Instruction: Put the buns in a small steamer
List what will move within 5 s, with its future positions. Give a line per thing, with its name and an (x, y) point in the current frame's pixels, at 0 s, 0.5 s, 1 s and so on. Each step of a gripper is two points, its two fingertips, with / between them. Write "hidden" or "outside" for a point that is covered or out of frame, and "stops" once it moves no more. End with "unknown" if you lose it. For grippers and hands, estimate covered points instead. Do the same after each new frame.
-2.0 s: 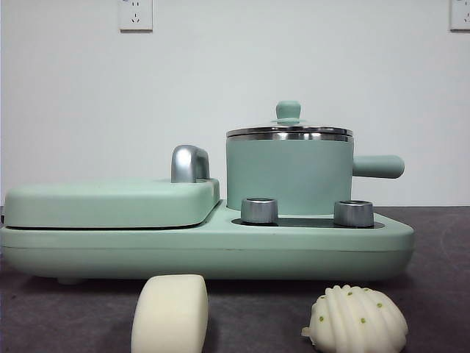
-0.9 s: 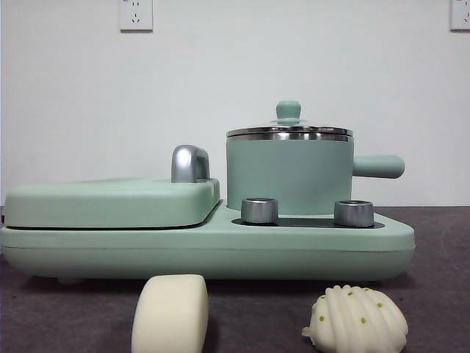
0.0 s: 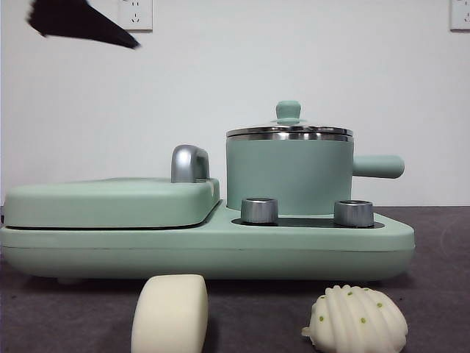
glass lid with green knob: (289, 122) (289, 122) (289, 122) (289, 122) (289, 122) (290, 122) (272, 96) (206, 95) (152, 102) (143, 99) (137, 100)
smooth white bun: (170, 317) (170, 317) (170, 317) (170, 317) (170, 317) (170, 317) (170, 317) (170, 317) (170, 317) (176, 314) (219, 142)
left gripper: (140, 46)/(175, 0) (205, 57)/(245, 2) (231, 82)/(280, 52) (266, 105)/(314, 88) (271, 114)/(307, 104) (279, 118)/(304, 116) (261, 87)/(285, 85) (199, 84)/(219, 84) (146, 93)/(167, 93) (136, 87)/(158, 88) (131, 90)/(152, 91)
right gripper: outside outside outside outside outside outside outside (398, 33)/(469, 63) (146, 190)/(266, 220) (138, 322)/(228, 315) (192, 145)/(245, 139)

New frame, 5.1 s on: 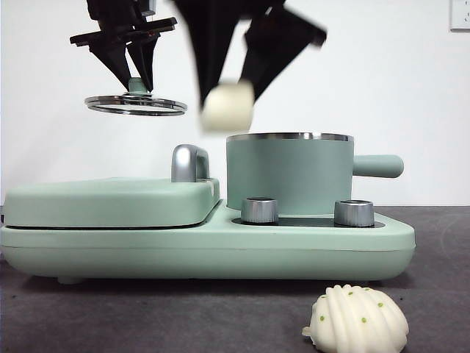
smooth white bun: (228, 107) (280, 111) hidden hidden hidden hidden hidden hidden hidden hidden hidden
pleated bun with green specks: (357, 321) (357, 321) (357, 321) (357, 321) (357, 321) (357, 321) (357, 321) (352, 306) (308, 97) (314, 114) hidden
right gripper: (203, 110)/(248, 103) (266, 114)/(294, 110) (262, 153)/(297, 152) (254, 108)/(305, 118) (298, 72)/(351, 95) (390, 145)/(452, 174) (334, 308)/(399, 295) (344, 322)/(388, 301) (296, 97)/(336, 95) (303, 116)/(331, 111) (305, 150)/(331, 144)

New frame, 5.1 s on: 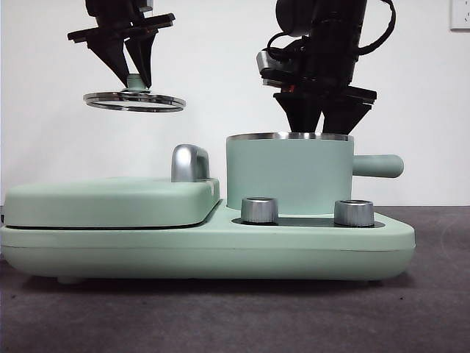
glass lid with green knob: (134, 96) (134, 96) (137, 96) (154, 99) (217, 91) (269, 83) (286, 113) (288, 116) (289, 119) stops
left gripper: (128, 87)/(148, 88) (128, 87)/(148, 88) (131, 87)/(151, 88) (147, 89)/(168, 90) (208, 79)/(231, 79) (258, 71)/(283, 69) (274, 103)/(300, 101) (276, 107)/(303, 105) (277, 111)/(303, 110) (278, 117)/(304, 116) (267, 64)/(305, 54)
right gripper: (305, 155)/(330, 150) (290, 140)/(333, 142) (306, 21)/(361, 37) outside outside outside outside outside outside outside outside

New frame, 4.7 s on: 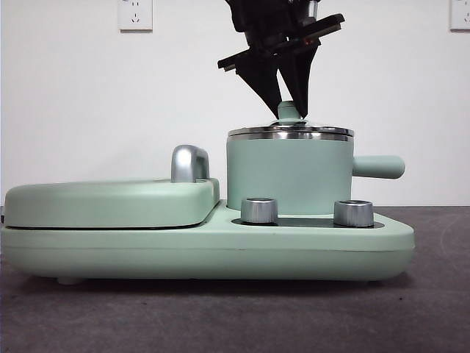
left gripper: (279, 118)/(305, 117) (257, 18)/(305, 0) outside outside outside outside outside outside outside outside outside

